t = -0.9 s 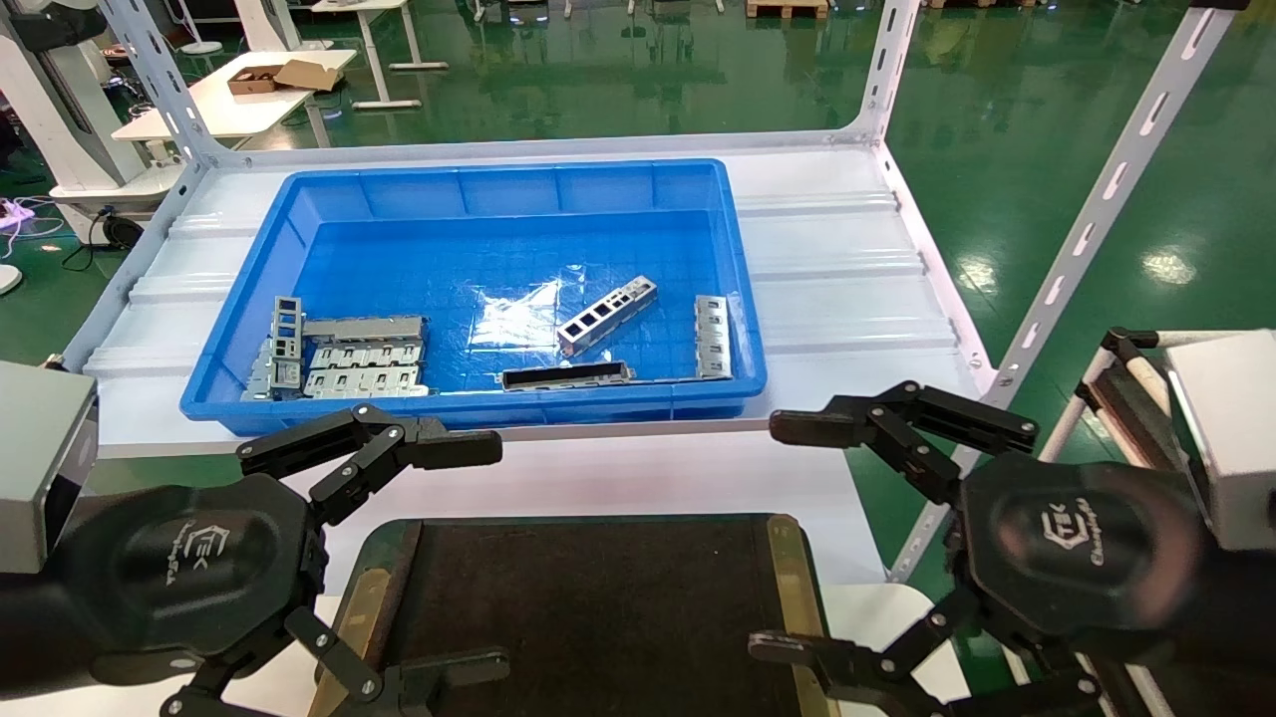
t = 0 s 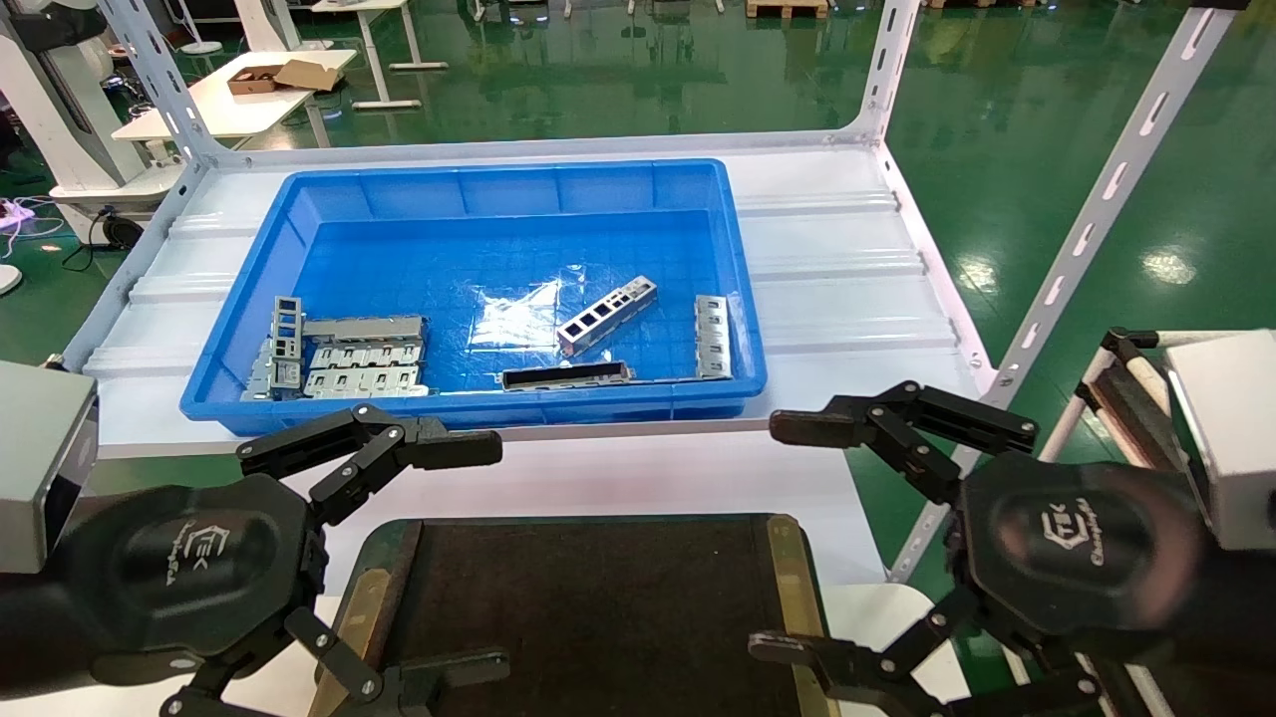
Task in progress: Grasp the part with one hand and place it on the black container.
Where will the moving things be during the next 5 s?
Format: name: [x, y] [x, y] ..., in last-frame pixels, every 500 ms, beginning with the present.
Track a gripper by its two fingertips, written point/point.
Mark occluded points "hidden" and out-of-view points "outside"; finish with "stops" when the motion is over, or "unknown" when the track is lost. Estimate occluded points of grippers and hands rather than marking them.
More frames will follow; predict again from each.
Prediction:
perforated silver metal bracket: [606, 317] [606, 317] [606, 317] [606, 317] [606, 317] [607, 317] [621, 304] [654, 271] [677, 335] [683, 547] [670, 593]
robot's left gripper: [476, 642]/[474, 465] [530, 496]/[499, 376] [606, 343]/[555, 275] [639, 321]/[587, 269] [625, 328]/[576, 284] [611, 337]/[575, 306] [607, 313]/[590, 300] [636, 249]/[625, 239] [674, 405]/[666, 388] [676, 639]/[666, 622] [661, 607]/[647, 600]
robot's right gripper: [768, 643]/[769, 420] [768, 643]/[769, 420] [768, 643]/[769, 420] [768, 643]/[769, 420] [764, 637]/[766, 424] [745, 603]/[749, 444] [728, 551]/[730, 483] [725, 524]/[726, 507] stops

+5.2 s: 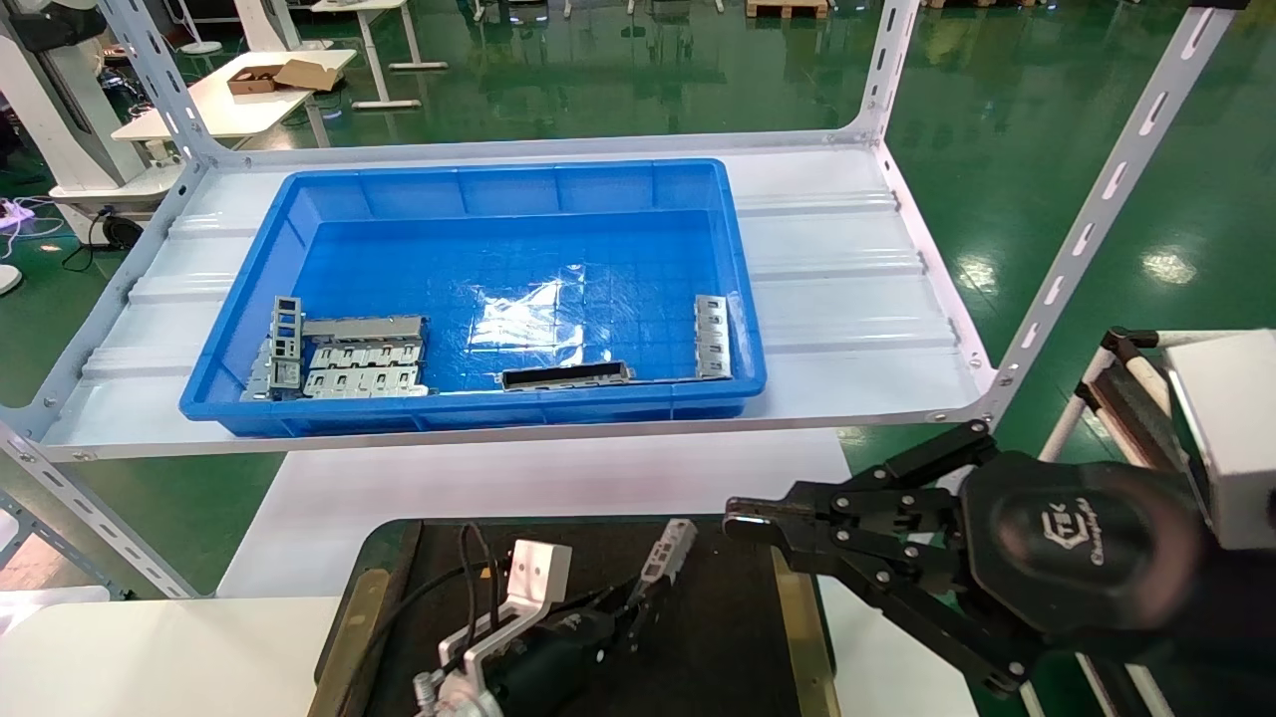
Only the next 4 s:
perforated silver metal bracket: [660, 568] [647, 566] [642, 584] [642, 588] [645, 592] stops
robot's left gripper: [656, 590]/[642, 585] [647, 589]/[634, 589] [642, 605]/[629, 606] [644, 608]/[627, 609] [649, 599]/[610, 589] [623, 616]/[568, 578] [587, 634]/[538, 572] [620, 596]/[574, 498] [615, 550]/[568, 424]
robot's right gripper: [725, 521]/[725, 510] [725, 521]/[725, 510] [725, 521]/[725, 510] [725, 532]/[727, 500] [733, 574]/[737, 464] [755, 623]/[758, 432] [768, 642]/[769, 421] stops

